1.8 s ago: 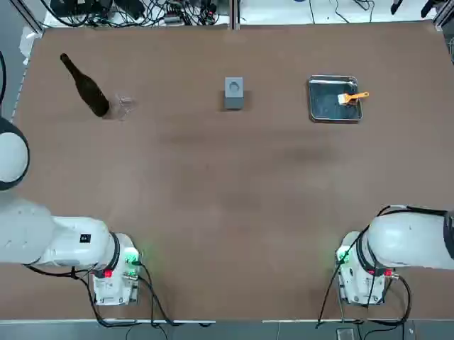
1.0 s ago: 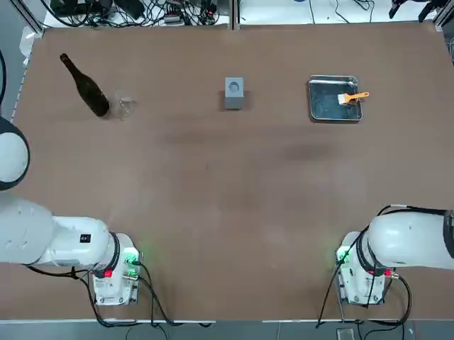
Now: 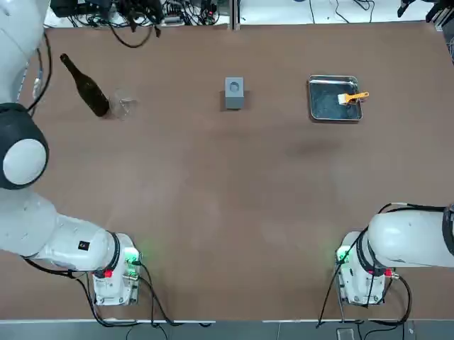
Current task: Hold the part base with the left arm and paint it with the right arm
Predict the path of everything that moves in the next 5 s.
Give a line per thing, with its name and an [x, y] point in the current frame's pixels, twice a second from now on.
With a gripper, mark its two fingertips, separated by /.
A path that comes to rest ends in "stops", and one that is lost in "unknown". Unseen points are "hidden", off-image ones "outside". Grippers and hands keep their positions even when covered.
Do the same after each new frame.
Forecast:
left gripper: [133, 31]/[158, 37] [183, 65]/[206, 71] [201, 80]/[224, 86] [210, 83]/[232, 88] [213, 85]/[234, 90] [214, 85]/[235, 90] [217, 84]/[232, 83] [220, 84]/[229, 76] [222, 88]/[230, 78] stops
right gripper: [399, 16]/[428, 21] [404, 16]/[430, 23] [413, 24]/[426, 37] [390, 51]/[396, 62] [377, 72]/[380, 83] [369, 88]/[369, 99] [367, 87]/[367, 99] [364, 88]/[365, 98] [362, 91]/[363, 97] [363, 92]/[363, 96] [366, 86]/[367, 90]

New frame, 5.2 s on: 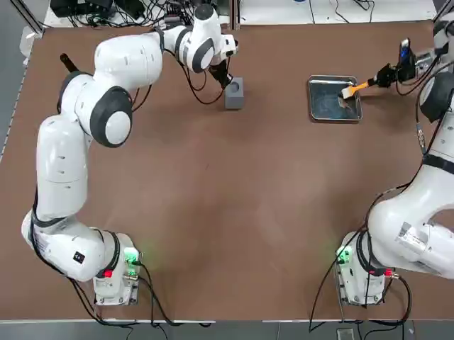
orange-handled paintbrush: [355, 89] [363, 73] [366, 80] [352, 89] [337, 87] [323, 84] [329, 91] [336, 81] [342, 66] [332, 56] [312, 50]
right gripper: [367, 81]/[369, 85] [375, 57]/[377, 60] [372, 65]/[375, 67] [359, 72]/[362, 74] [343, 72]/[346, 73] [328, 69]/[331, 70] [335, 75]/[338, 76] [342, 65]/[345, 67] [348, 50]/[351, 52] [340, 42]/[342, 44] [322, 37]/[324, 41]

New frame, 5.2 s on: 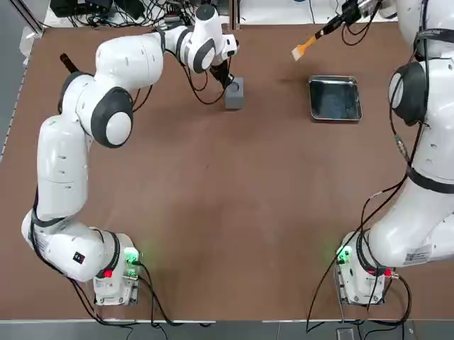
orange-handled paintbrush: [304, 48] [284, 57] [266, 66] [260, 74] [255, 83] [252, 92] [251, 100] [254, 100] [253, 96] [251, 89] [255, 74]
right gripper: [315, 35]/[317, 39] [296, 50]/[297, 54] [277, 59]/[278, 64] [271, 69]/[271, 73] [266, 78]/[267, 82] [263, 87]/[263, 91] [262, 95]/[263, 99] [265, 94]/[265, 99] [264, 91]/[264, 95] [262, 84]/[263, 89] [265, 69]/[266, 73]

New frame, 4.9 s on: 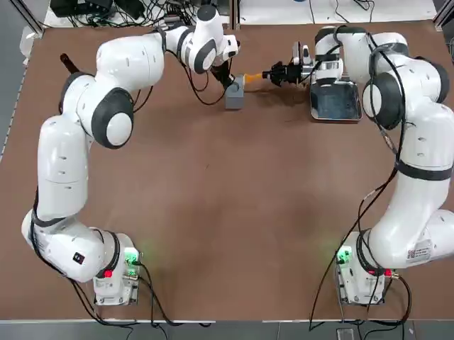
orange-handled paintbrush: [253, 78] [264, 59] [308, 49] [347, 63] [349, 75] [350, 87] [352, 99] stops
left gripper: [226, 89]/[233, 80] [226, 89]/[233, 80] [226, 89]/[234, 80] [227, 89]/[235, 80] [187, 65]/[201, 60] [147, 41]/[167, 40] [106, 16]/[133, 21] [93, 15]/[119, 19] [79, 14]/[106, 18] [72, 13]/[99, 17] [75, 13]/[102, 18]
right gripper: [262, 73]/[263, 77] [275, 54]/[275, 58] [321, 40]/[323, 44] [360, 53]/[362, 57] [361, 66]/[363, 70] [363, 79]/[364, 83] [364, 91]/[365, 96] [373, 82]/[378, 81] [383, 73]/[391, 66] [391, 53]/[405, 47] [396, 18]/[419, 21]

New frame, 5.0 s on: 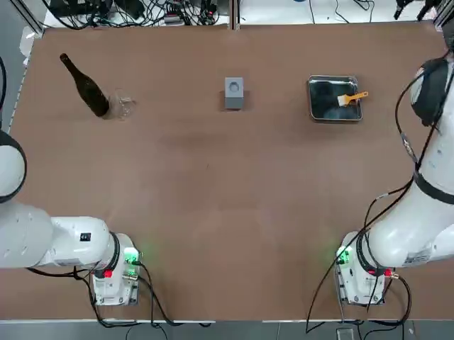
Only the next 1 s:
right gripper: [396, 18]/[419, 21] outside [390, 11]/[420, 13]

